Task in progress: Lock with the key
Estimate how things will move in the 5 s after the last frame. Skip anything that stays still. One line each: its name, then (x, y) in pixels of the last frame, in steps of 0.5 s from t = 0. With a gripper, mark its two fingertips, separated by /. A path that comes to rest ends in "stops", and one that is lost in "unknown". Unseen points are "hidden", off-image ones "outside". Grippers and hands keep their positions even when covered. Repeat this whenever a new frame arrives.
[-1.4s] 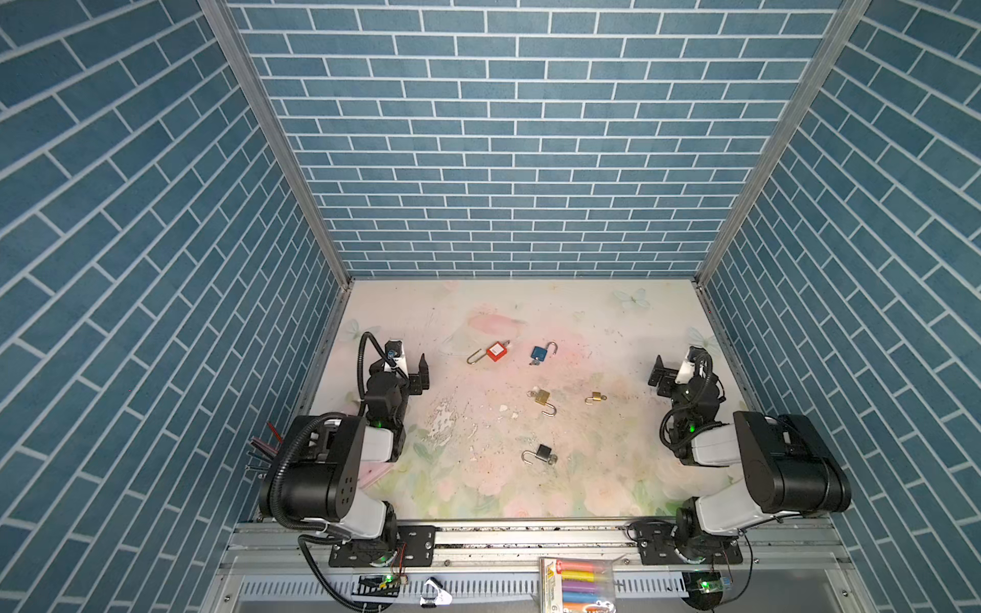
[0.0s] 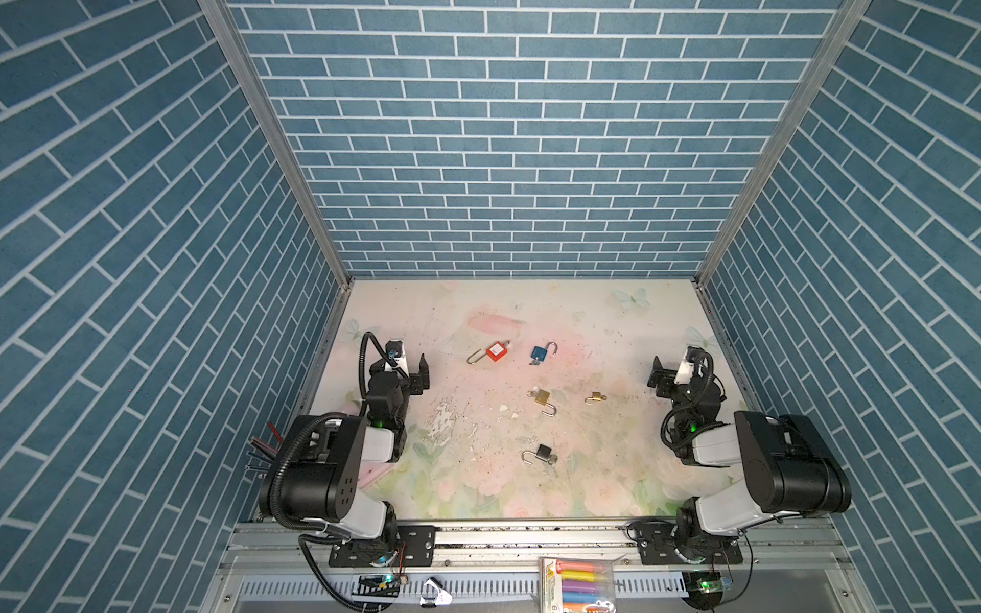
robot's left gripper: (389, 356)/(423, 356) (387, 331)/(423, 330) (351, 306)/(389, 294) (420, 347)/(453, 336) (470, 364)/(497, 348) (490, 365)/(513, 345) (486, 366)/(507, 345) (478, 358)/(498, 337) (474, 337)/(494, 317) (467, 332)/(491, 315) (478, 339)/(501, 322)
robot's right gripper: (658, 358)/(694, 364) (667, 331)/(706, 337) (669, 307)/(701, 311) (588, 334)/(616, 323) (543, 392)/(565, 361) (548, 395)/(572, 364) (547, 398)/(570, 366) (543, 405)/(565, 372) stops

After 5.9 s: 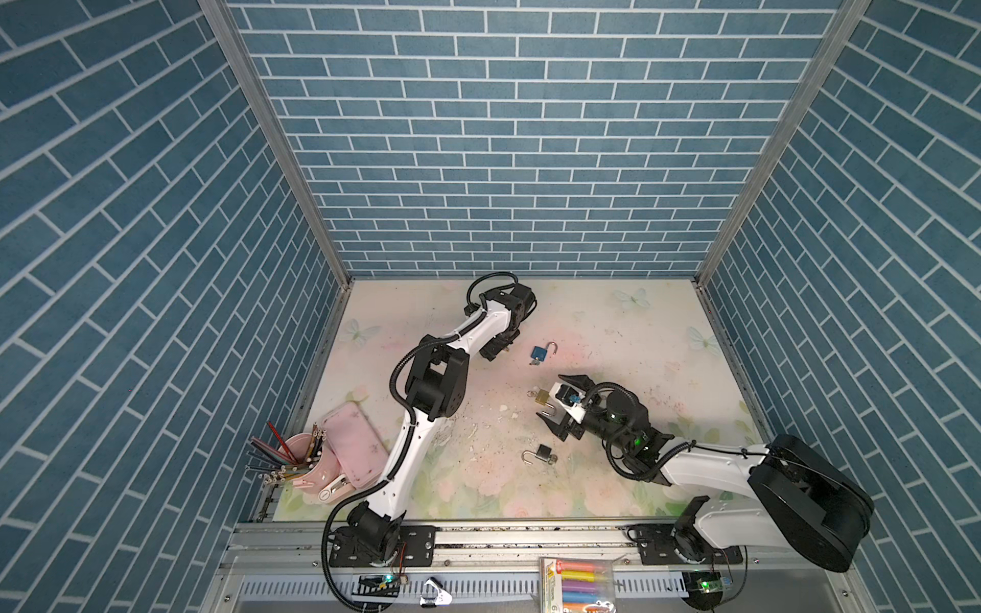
red padlock: hidden hidden hidden hidden (518, 352) (529, 369) (530, 376) (532, 380) (535, 379) stops
robot's left gripper: (482, 355)/(499, 339) (485, 352)/(498, 341) (487, 349)/(498, 342) (489, 342)/(503, 340) (497, 326)/(510, 335) (518, 364)/(525, 380) (518, 367)/(524, 383) (524, 373)/(529, 389) (529, 372)/(535, 389) (540, 374)/(546, 390) (540, 375)/(546, 392)
robot's right gripper: (538, 413)/(558, 378) (537, 413)/(558, 378) (538, 407)/(561, 374) (575, 350)/(606, 330) (598, 325)/(620, 318) (568, 346)/(582, 354) (557, 370)/(564, 389) (552, 370)/(556, 383) (556, 371)/(557, 371) stops

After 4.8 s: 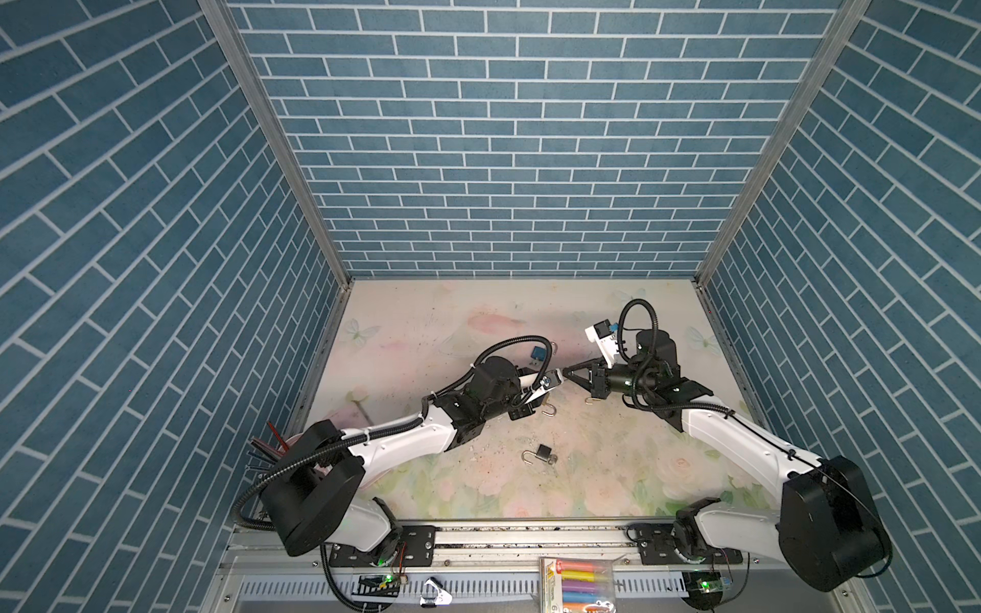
red padlock: (541, 379) (541, 379) (543, 377) (544, 374) (548, 356) (533, 329) (522, 319) stops
robot's left gripper: (541, 374)/(547, 391) (537, 375)/(544, 391) (540, 373)/(547, 388) (543, 367)/(552, 383) (545, 352)/(556, 367) (525, 329)/(539, 334) (519, 321)/(530, 320) stops
robot's right gripper: (563, 372)/(563, 372) (558, 373)/(559, 373) (554, 374)/(554, 374) (552, 373)/(554, 372) (567, 346)/(580, 338) (589, 359)/(605, 346) (563, 355)/(572, 347) (539, 350)/(543, 343) (530, 348)/(531, 342) (525, 347)/(525, 344) (521, 343)/(521, 343)

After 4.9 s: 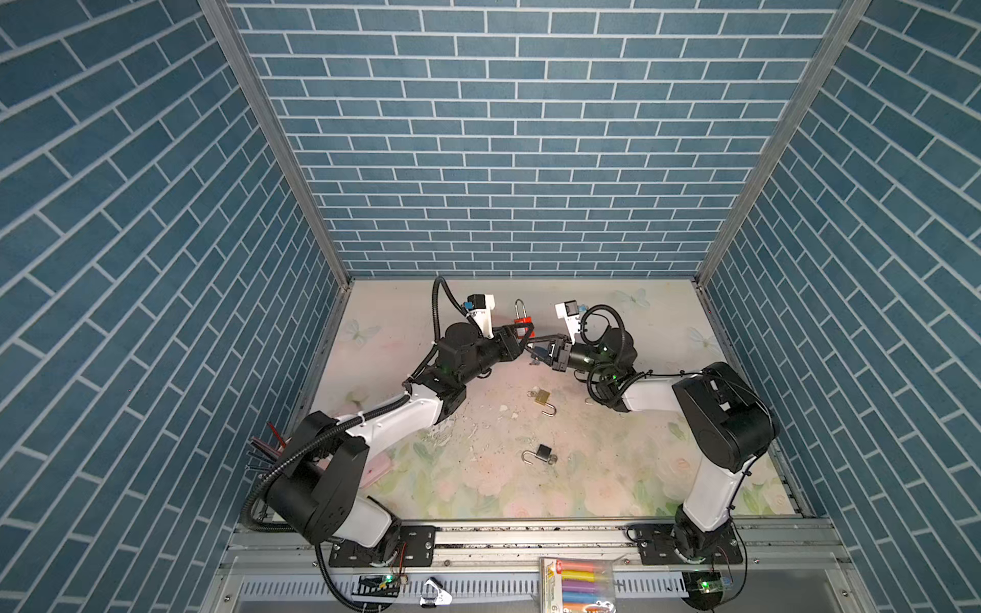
red padlock: (523, 322) (507, 328) hidden hidden hidden hidden hidden hidden hidden (481, 360) (481, 360)
small metal key: (527, 343) (515, 349) (507, 360) (504, 364) (514, 372) (534, 342) (531, 343) (533, 349) (533, 348) (529, 342) (517, 347)
robot's left gripper: (520, 327)/(531, 325) (502, 334)/(515, 329) (491, 348)/(504, 341) (488, 350)/(499, 340) (425, 333)/(435, 322) (459, 344)/(474, 341) (469, 352)/(483, 354) (474, 360)/(488, 362) (470, 361)/(494, 365) (447, 299)/(484, 305) (397, 340)/(429, 334)
robot's right gripper: (522, 343)/(522, 343) (510, 345)/(510, 345) (504, 358)/(504, 358) (506, 364)/(506, 364) (517, 385)/(517, 385) (537, 348)/(537, 348) (536, 350)/(536, 350) (539, 357)/(540, 357) (538, 357)/(538, 356) (533, 349)/(533, 349) (518, 356)/(519, 356)

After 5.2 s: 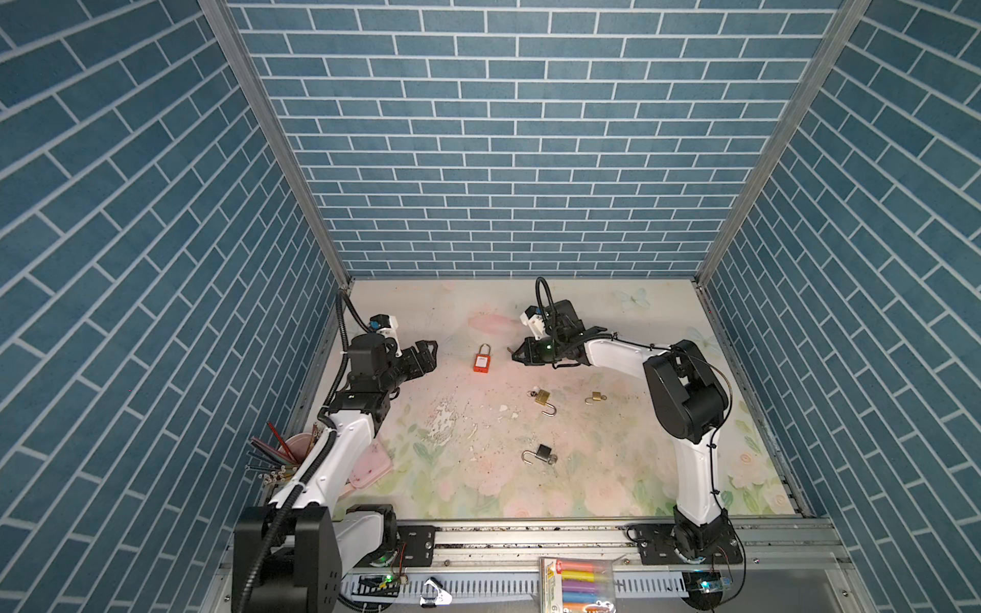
robot's left gripper: (408, 353)/(436, 344) (413, 359)/(440, 348) (415, 359)/(441, 348) (416, 359)/(442, 348) (416, 360)/(442, 348) (418, 360)/(444, 349) (428, 348)/(459, 342) (490, 352)/(522, 371) (514, 368)/(532, 398) (535, 365)/(546, 394) (540, 385)/(548, 411)
robot's right gripper: (513, 357)/(513, 357) (505, 357)/(507, 357) (501, 359)/(503, 359) (497, 356)/(503, 357) (493, 357)/(498, 358) (491, 357)/(496, 357) (513, 332)/(523, 331) (568, 394)/(583, 392) (580, 393)/(596, 395) (581, 409)/(596, 413) (579, 410)/(593, 415)

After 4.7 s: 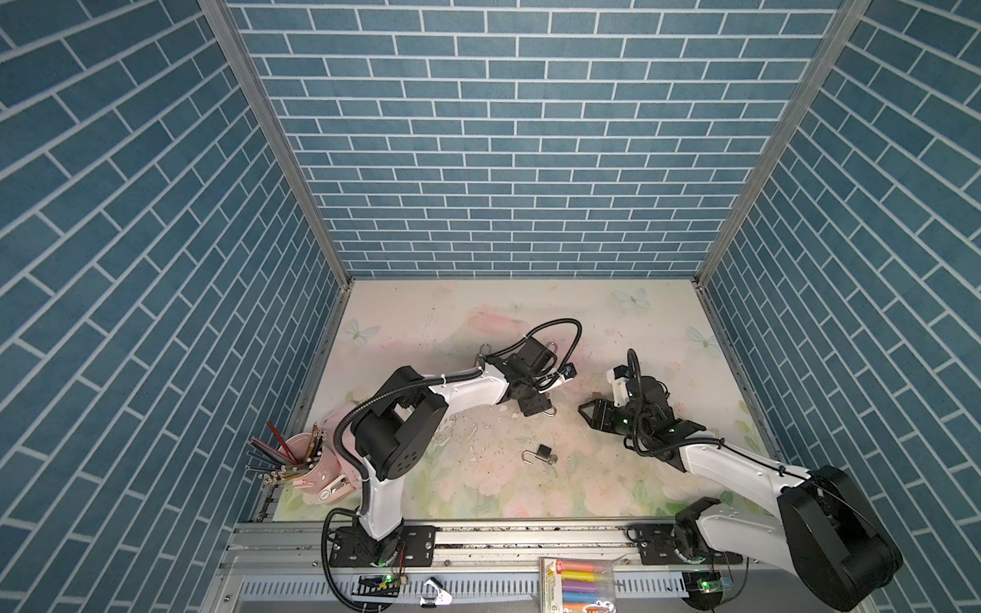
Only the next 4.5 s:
robot's left gripper: (535, 378)/(544, 404) (543, 386)/(551, 409) (544, 392)/(550, 410) (535, 397)/(543, 417) (530, 390)/(546, 417) (536, 385)/(560, 403) (531, 394)/(554, 404) (535, 399)/(551, 407) stops
robot's right gripper: (580, 408)/(594, 412) (579, 410)/(593, 414) (579, 409)/(593, 413) (578, 408)/(592, 412) (578, 408)/(591, 412) (578, 408)/(591, 412) (578, 408)/(591, 412) (576, 401)/(589, 405) (574, 400)/(587, 404) (588, 379)/(601, 383)

